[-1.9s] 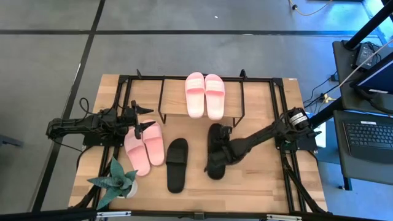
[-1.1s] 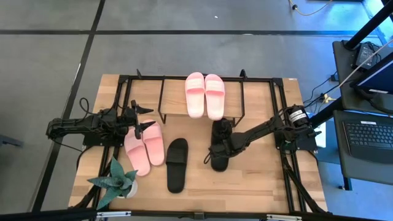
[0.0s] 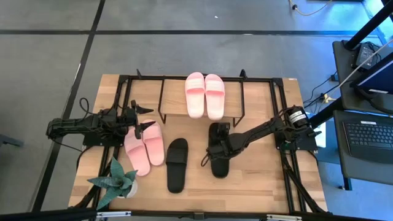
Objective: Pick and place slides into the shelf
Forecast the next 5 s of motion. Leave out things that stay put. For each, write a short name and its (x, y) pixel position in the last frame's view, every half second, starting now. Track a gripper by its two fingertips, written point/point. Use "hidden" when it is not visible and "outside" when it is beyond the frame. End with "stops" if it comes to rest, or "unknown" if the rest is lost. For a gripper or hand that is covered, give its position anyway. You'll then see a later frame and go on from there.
black slide sandal: (219, 150) (220, 151) (219, 150) (218, 149) (218, 149) (218, 149) (218, 148) (220, 143) (221, 136) (221, 131) (222, 126)
robot's right gripper: (219, 141)/(219, 133) (221, 142)/(221, 133) (219, 142)/(220, 133) (217, 145)/(218, 136) (216, 152)/(216, 143) (209, 181)/(209, 171) (210, 189)/(210, 180) (212, 182)/(214, 173) (212, 171)/(214, 163) (212, 166)/(214, 158) (217, 156)/(219, 148)

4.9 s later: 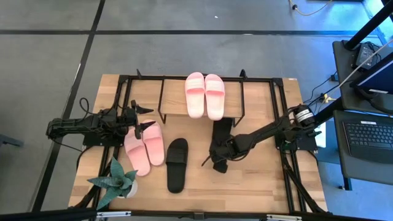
black slide sandal: (222, 127) (224, 121) (223, 116) (223, 112) stops
black slide sandal: (177, 165) (177, 165) (177, 165) (177, 165) (177, 165) (177, 165) (177, 165) (177, 165) (177, 165) (178, 161) (186, 153)
robot's right gripper: (216, 159)/(218, 151) (223, 152)/(226, 144) (225, 147)/(228, 139) (222, 146)/(226, 138) (218, 152)/(220, 144) (196, 159)/(196, 150) (188, 162)/(188, 152) (177, 170)/(176, 160) (178, 165)/(177, 156) (179, 153)/(179, 150) (187, 147)/(187, 147)

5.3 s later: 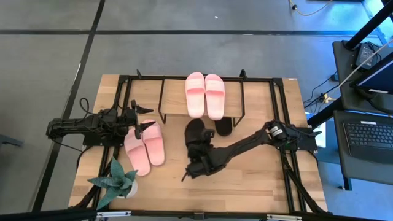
black slide sandal: (196, 145) (202, 143) (205, 135) (204, 125) (204, 123) (204, 122) (204, 122) (204, 122) (204, 122) (204, 120) (203, 112)
pink slide sandal: (215, 97) (215, 97) (215, 95) (215, 90) stops
robot's right gripper: (199, 138)/(199, 137) (207, 137)/(208, 137) (204, 129)/(204, 128) (207, 119)/(207, 119) (207, 120)/(208, 118) (206, 123)/(208, 119) (203, 126)/(205, 120) (204, 157)/(204, 150) (206, 165)/(205, 158) (204, 154)/(204, 147) (203, 143)/(204, 136)

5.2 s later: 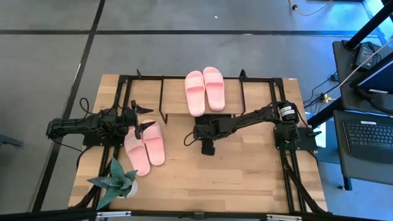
robot's left gripper: (154, 111)/(156, 121) (154, 111)/(156, 121) (154, 111)/(156, 121) (154, 111)/(156, 121) (154, 111)/(156, 121) (151, 110)/(151, 122) (164, 122)/(163, 134) (158, 137)/(161, 149) (151, 135)/(156, 145) (153, 136)/(158, 146) (155, 140)/(160, 150)
robot's right gripper: (203, 142)/(204, 135) (204, 149)/(205, 143) (211, 145)/(213, 137) (228, 141)/(230, 134) (237, 136)/(239, 129) (240, 135)/(242, 128) stops

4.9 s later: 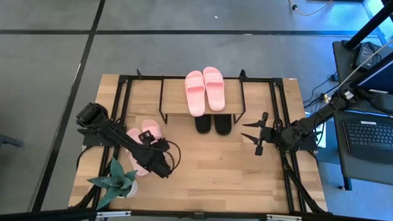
pink slide sandal: (154, 142) (154, 142) (154, 142) (154, 142) (158, 144) (171, 147) (181, 137) (183, 125) stops
robot's left gripper: (155, 140)/(160, 150) (150, 133)/(155, 142) (151, 130)/(155, 137) (149, 132)/(150, 134) (152, 137)/(152, 137) (171, 141)/(171, 141) (181, 125)/(181, 125) (182, 115)/(182, 115) (182, 116)/(183, 118) (182, 115)/(184, 120) (179, 127)/(181, 133)

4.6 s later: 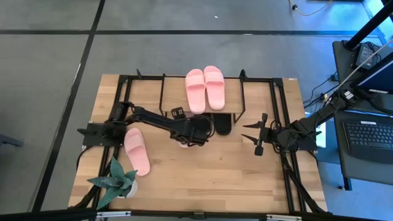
pink slide sandal: (185, 125) (185, 125) (185, 125) (185, 120) (185, 113) (185, 108) stops
robot's left gripper: (182, 118)/(184, 123) (180, 135)/(181, 141) (189, 160)/(188, 166) (184, 149)/(184, 154) (185, 135)/(186, 140) (185, 134)/(186, 139) (185, 138)/(186, 144) (178, 141)/(179, 147) (165, 142)/(166, 148) (159, 137)/(161, 143) (160, 137)/(162, 143)
robot's right gripper: (241, 134)/(243, 127) (241, 134)/(243, 127) (241, 134)/(243, 127) (241, 135)/(243, 127) (241, 135)/(243, 127) (242, 135)/(243, 127) (241, 135)/(243, 127) (242, 135)/(243, 127) (242, 135)/(243, 127) (246, 120)/(250, 114) (249, 107)/(255, 103)

